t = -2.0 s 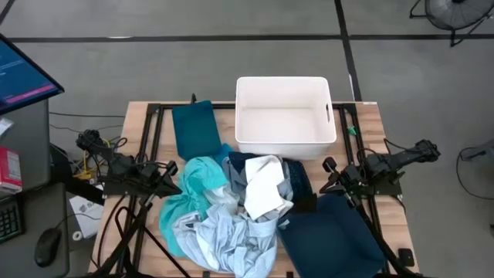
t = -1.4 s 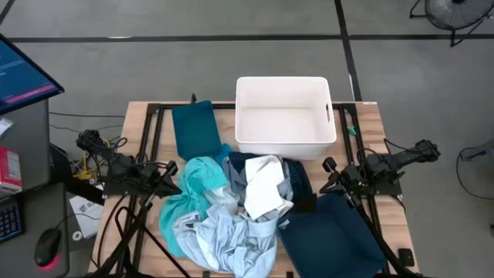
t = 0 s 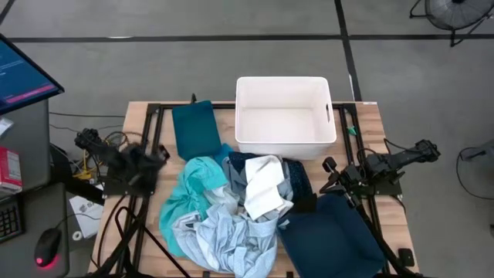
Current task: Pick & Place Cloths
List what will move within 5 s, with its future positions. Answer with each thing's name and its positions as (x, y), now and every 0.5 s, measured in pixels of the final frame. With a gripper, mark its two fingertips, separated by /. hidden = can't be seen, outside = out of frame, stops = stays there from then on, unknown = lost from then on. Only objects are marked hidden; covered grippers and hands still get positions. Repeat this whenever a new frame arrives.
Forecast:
turquoise and white garment: (197, 201) (197, 201) (197, 201) (197, 201) (197, 201) (197, 201) (199, 198) (209, 179) (211, 162) (204, 166) (205, 163)
white cloth: (265, 188) (265, 188) (265, 188) (265, 188) (265, 188) (265, 188) (265, 188) (268, 190) (269, 200) (267, 212) (266, 212)
grey-blue cloth: (256, 181) (256, 181) (256, 181) (256, 181) (256, 181) (256, 181) (258, 181) (264, 181) (274, 194) (281, 210) (281, 210)
robot's left gripper: (165, 162)/(165, 162) (191, 152)/(191, 152) (209, 165)/(210, 172) (213, 167)/(215, 176) (214, 177)/(212, 190) (211, 178)/(210, 190) (214, 180)/(214, 180) (220, 162)/(220, 162) (203, 137)/(203, 137) stops
robot's right gripper: (319, 192)/(318, 191) (319, 192)/(318, 191) (319, 192)/(318, 191) (319, 192)/(318, 191) (319, 192)/(318, 191) (319, 192)/(318, 191) (319, 192)/(318, 191) (326, 181)/(325, 180) (325, 156)/(325, 156) (317, 134)/(317, 134) (263, 131)/(268, 119)

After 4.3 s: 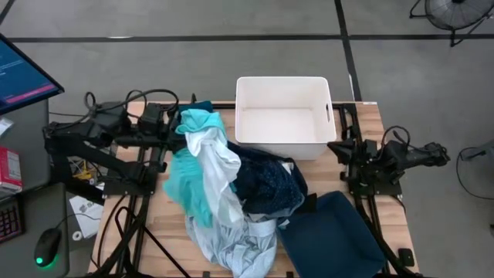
turquoise and white garment: (203, 167) (205, 164) (206, 161) (207, 159) (201, 165) (196, 171) (190, 170) (194, 168) (209, 174) (209, 171) (212, 159)
robot's left gripper: (203, 134)/(203, 134) (204, 134)/(204, 135) (204, 134)/(204, 135) (208, 135)/(208, 135) (208, 137)/(208, 138) (183, 133)/(181, 138) (173, 131)/(173, 132) (186, 132)/(186, 132) (203, 136)/(203, 136) (219, 140)/(219, 140) (211, 139)/(211, 140)
robot's right gripper: (326, 143)/(326, 142) (285, 130)/(287, 125) (240, 156)/(243, 135) (224, 161)/(226, 142) (225, 153)/(225, 153) (249, 154)/(249, 154) (264, 168)/(265, 161) (255, 154)/(255, 130) (229, 164)/(226, 141) (208, 173)/(204, 154) (203, 161)/(203, 161)

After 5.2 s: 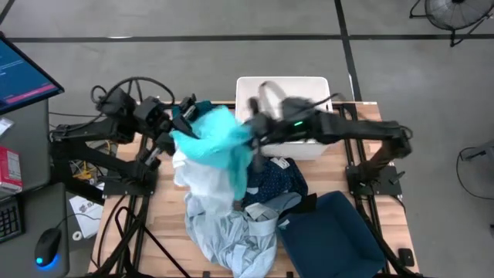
turquoise and white garment: (213, 154) (270, 154) (312, 193) (332, 232) (328, 223) (331, 219) (328, 224) stops
robot's left gripper: (199, 141)/(196, 146) (213, 147)/(204, 161) (216, 134)/(209, 148) (216, 131)/(210, 144) (216, 130)/(210, 144) (217, 124)/(213, 137) stops
robot's right gripper: (225, 136)/(225, 136) (297, 120)/(297, 120) (338, 158)/(338, 158) (355, 210)/(355, 210) (357, 188)/(357, 188) (356, 209)/(356, 209) (341, 218)/(341, 218) (317, 246)/(317, 246) (320, 258)/(324, 248) (335, 223)/(341, 210) (332, 214)/(333, 195)

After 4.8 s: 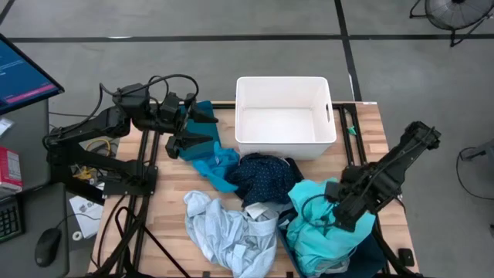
turquoise and white garment: (326, 227) (326, 227) (326, 229) (326, 237) (327, 245) (328, 247) stops
robot's left gripper: (218, 121)/(213, 137) (218, 121)/(213, 137) (218, 121)/(213, 137) (218, 121)/(213, 137) (218, 121)/(213, 137) (218, 121)/(213, 137) (218, 121)/(213, 137) (218, 121)/(213, 137) (221, 127)/(217, 142) (224, 144)/(221, 159) (222, 150)/(219, 168)
robot's right gripper: (335, 212)/(337, 197) (326, 209)/(329, 189) (323, 203)/(323, 202) (317, 234)/(317, 234) (316, 260)/(316, 260) (321, 261)/(322, 261) (326, 266)/(332, 256) (311, 235)/(312, 234) (311, 243)/(311, 243) (308, 238)/(311, 235) (304, 221)/(307, 215)

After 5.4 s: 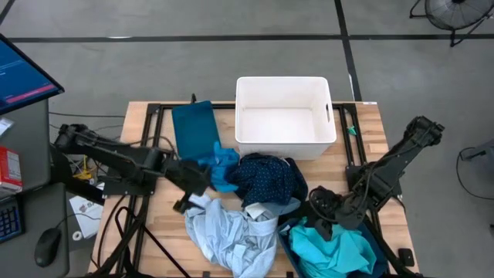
light blue shirt: (232, 234) (232, 234) (232, 235) (231, 223) (230, 208) (225, 180) (216, 144) (224, 142) (225, 140) (231, 115) (260, 74)
robot's left gripper: (215, 192)/(205, 209) (227, 211)/(217, 227) (234, 219)/(226, 235) (233, 222)/(233, 223) (227, 188)/(227, 189) (191, 129)/(191, 129) (218, 90)/(218, 90) (240, 85)/(240, 85) (249, 99)/(249, 99) (215, 99)/(215, 99) (247, 76)/(247, 76)
robot's right gripper: (304, 225)/(306, 220) (306, 229)/(308, 222) (307, 231)/(309, 223) (306, 227)/(307, 219) (291, 212)/(292, 204) (266, 178)/(267, 162) (259, 153)/(262, 131) (240, 140)/(246, 118) (213, 142)/(213, 130) (230, 94)/(230, 94) (279, 48)/(279, 48)

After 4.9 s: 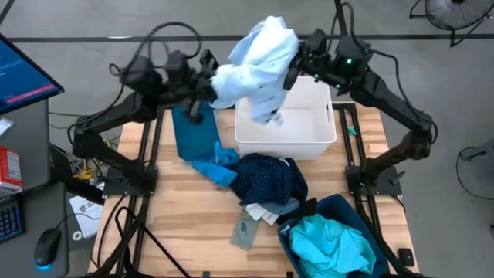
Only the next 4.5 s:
light blue shirt: (259, 70) (264, 91) (270, 111) (275, 122) stops
navy dotted garment: (269, 180) (269, 180) (269, 180) (269, 180) (269, 180) (269, 180) (269, 180) (270, 180) (266, 177) (260, 173)
robot's left gripper: (238, 79)/(238, 79) (262, 89)/(262, 89) (265, 104)/(266, 105) (266, 105)/(270, 115) (263, 98)/(267, 115) (226, 146)/(225, 166) (244, 161)/(246, 179) (257, 170)/(258, 187) (265, 174)/(266, 181) (255, 151)/(255, 151)
robot's right gripper: (275, 45)/(275, 45) (284, 83)/(284, 83) (287, 106)/(287, 106) (292, 105)/(298, 98) (296, 106)/(305, 96) (300, 124)/(307, 113) (289, 142)/(295, 129) (289, 153)/(294, 139) (290, 161)/(294, 147) (289, 166)/(292, 151)

